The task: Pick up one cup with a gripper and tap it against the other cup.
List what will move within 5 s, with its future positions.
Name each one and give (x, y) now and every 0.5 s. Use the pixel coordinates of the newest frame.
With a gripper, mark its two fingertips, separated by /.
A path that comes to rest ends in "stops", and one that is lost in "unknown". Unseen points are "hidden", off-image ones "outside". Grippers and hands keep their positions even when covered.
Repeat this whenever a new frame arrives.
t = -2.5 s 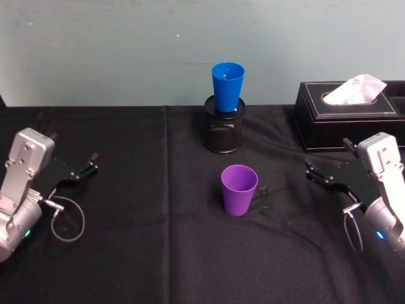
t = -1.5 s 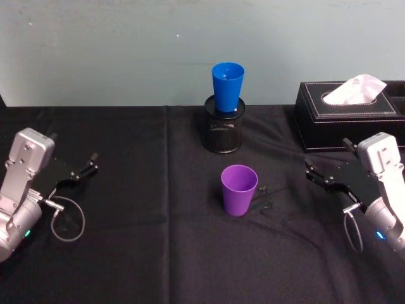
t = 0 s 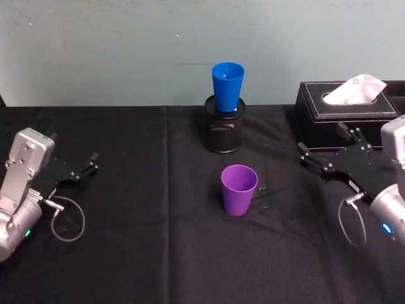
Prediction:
purple plastic cup: (239, 189) (239, 189) (239, 189) (239, 189) (239, 189) (239, 189) (239, 189) (239, 187) (238, 172) (237, 157) (235, 149)
robot's right gripper: (301, 147)/(338, 127) (289, 181)/(322, 159) (262, 213)/(290, 187) (243, 207)/(271, 182) (230, 199)/(257, 175) (221, 194)/(247, 170) (220, 194)/(247, 170) (223, 190)/(243, 172) (223, 182)/(242, 163) (220, 159)/(240, 140) (218, 152)/(238, 132)

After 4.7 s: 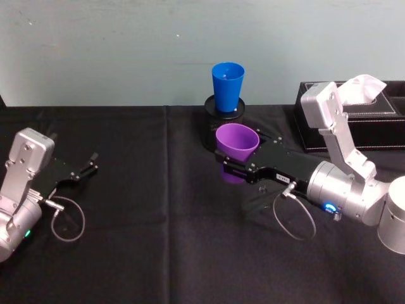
purple plastic cup: (236, 151) (235, 149) (235, 149) (235, 149) (235, 149) (235, 149) (233, 143) (229, 127) (226, 112) (224, 110) (224, 104)
robot's right gripper: (218, 154)/(239, 134) (218, 152)/(238, 132) (218, 152)/(238, 132) (218, 152)/(238, 132) (218, 152)/(238, 132) (218, 152)/(238, 132) (218, 152)/(238, 132) (211, 127)/(232, 111) (209, 111)/(230, 98) (208, 110)/(228, 96) (209, 103)/(229, 90)

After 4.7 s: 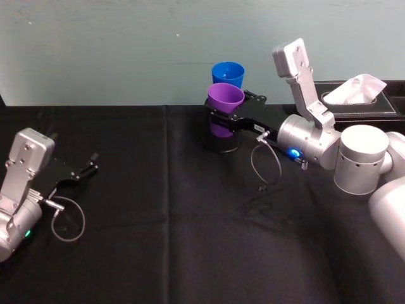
purple plastic cup: (224, 108) (224, 101) (225, 94) (226, 90) stops
robot's right gripper: (209, 107)/(229, 94) (209, 100)/(229, 87) (209, 93)/(230, 80) (210, 87)/(231, 75) stops

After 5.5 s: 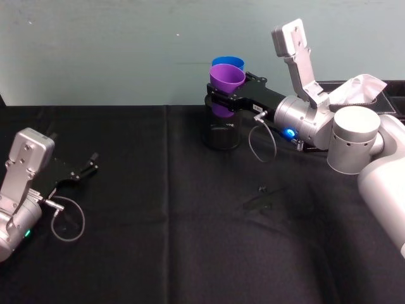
purple plastic cup: (226, 89) (226, 89) (226, 97) (228, 123) (231, 155) (234, 183) (234, 189) (235, 190) stops
robot's right gripper: (210, 88)/(231, 75) (210, 88)/(231, 75) (208, 94)/(229, 81) (212, 119)/(233, 103) (214, 164)/(234, 145) (217, 188)/(237, 171) (219, 190)/(239, 174) (217, 192)/(241, 173) (215, 193)/(243, 170) (215, 174)/(245, 151) (235, 146)/(269, 128)

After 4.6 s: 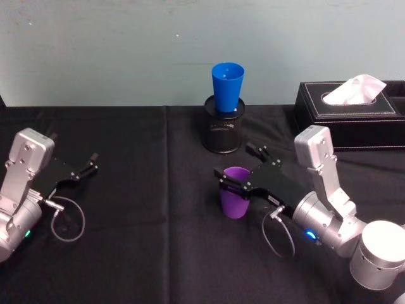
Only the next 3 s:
robot's right gripper: (217, 169)/(248, 146) (241, 143)/(277, 127) (278, 135)/(317, 127) stops

